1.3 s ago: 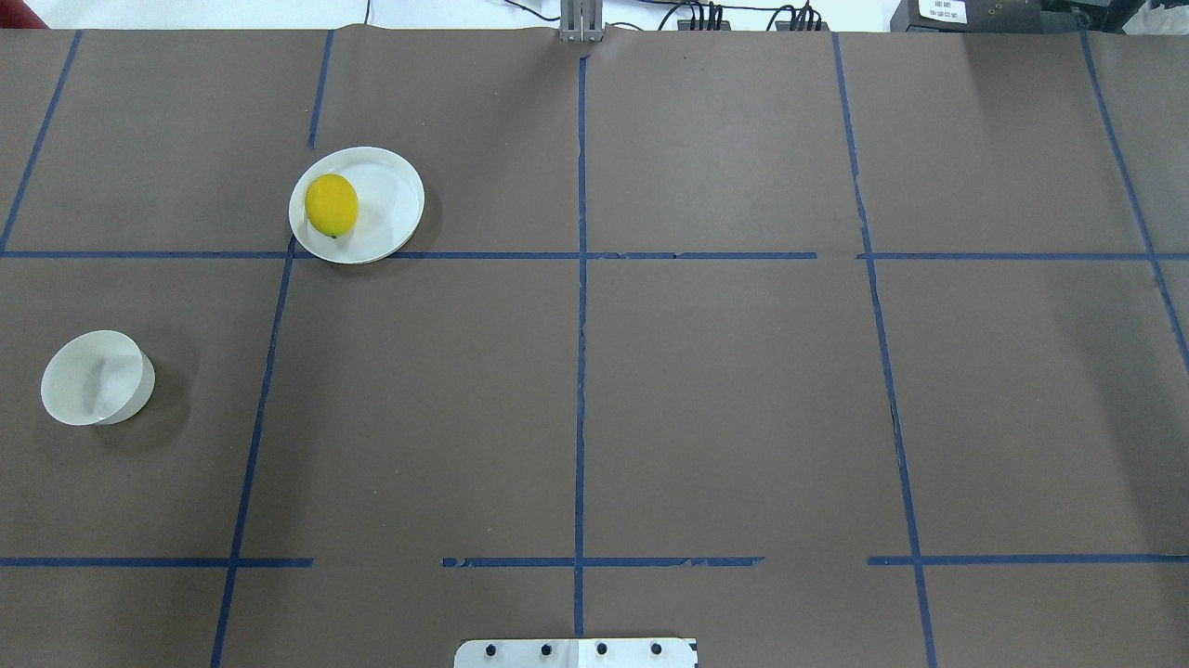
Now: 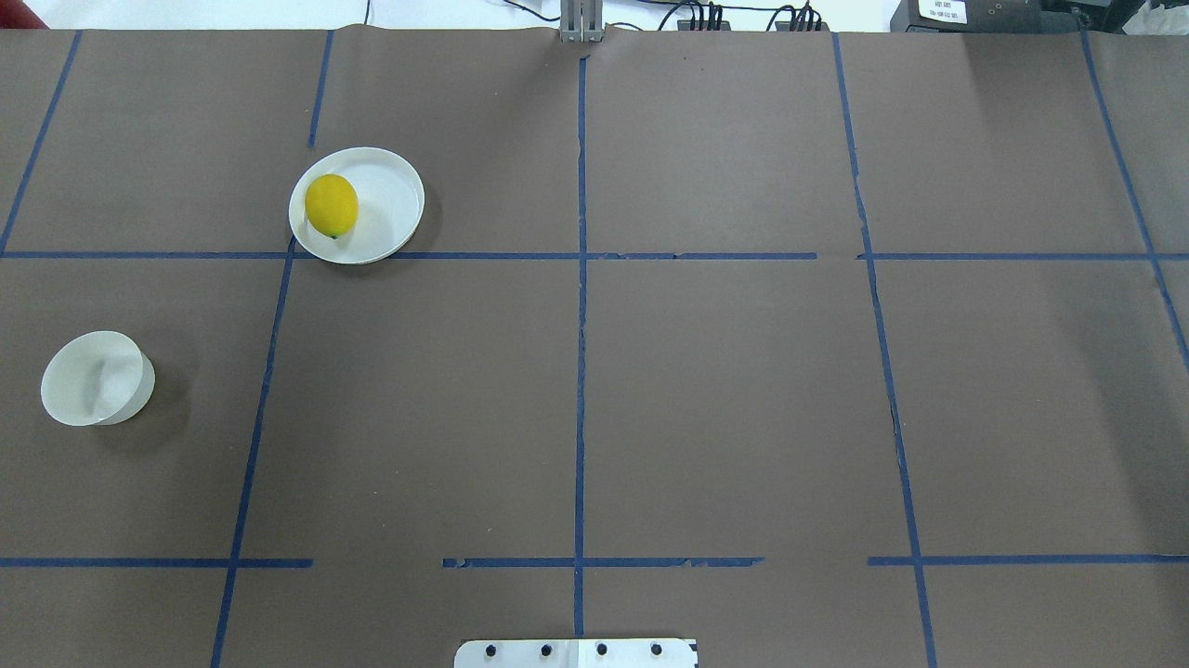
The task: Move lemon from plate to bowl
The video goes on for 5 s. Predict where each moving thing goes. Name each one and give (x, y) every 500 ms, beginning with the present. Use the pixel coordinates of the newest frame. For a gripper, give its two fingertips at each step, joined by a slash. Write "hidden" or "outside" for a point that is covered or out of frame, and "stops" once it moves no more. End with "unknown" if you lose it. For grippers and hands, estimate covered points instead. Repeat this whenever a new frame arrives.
yellow lemon: (331, 204) (331, 204) (331, 204) (331, 204) (331, 204) (330, 200) (320, 198) (206, 234) (92, 271) (14, 305) (38, 328)
black robot gripper: outside outside (213, 144)/(291, 140) (252, 169)/(326, 163) (291, 196)/(360, 188) (299, 205)/(363, 200) (293, 205)/(350, 203) (186, 243)/(240, 244) (79, 281)/(130, 284) (4, 315)/(55, 319) (21, 337)/(79, 341)

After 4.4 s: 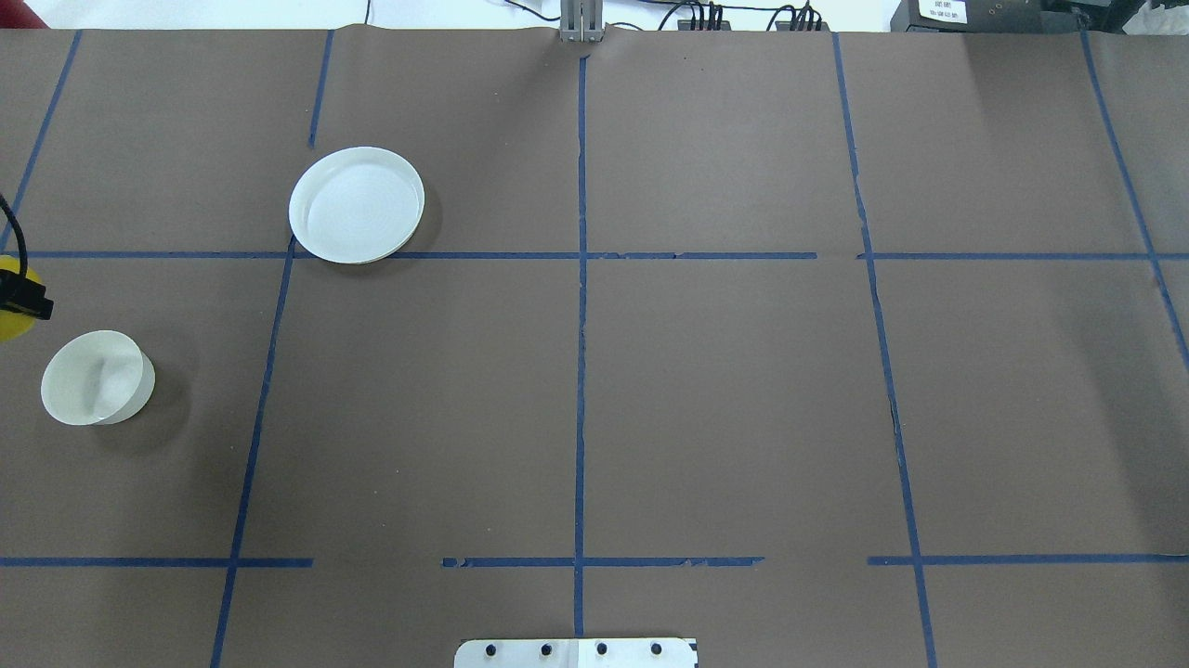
yellow lemon: (7, 299) (32, 322) (56, 346) (80, 368) (96, 375) stops
black robot gripper: (0, 310)/(48, 314) (16, 332)/(73, 335) (33, 353)/(97, 357) (49, 371)/(119, 374) (54, 369)/(123, 372) (45, 367)/(119, 373) outside outside outside outside outside

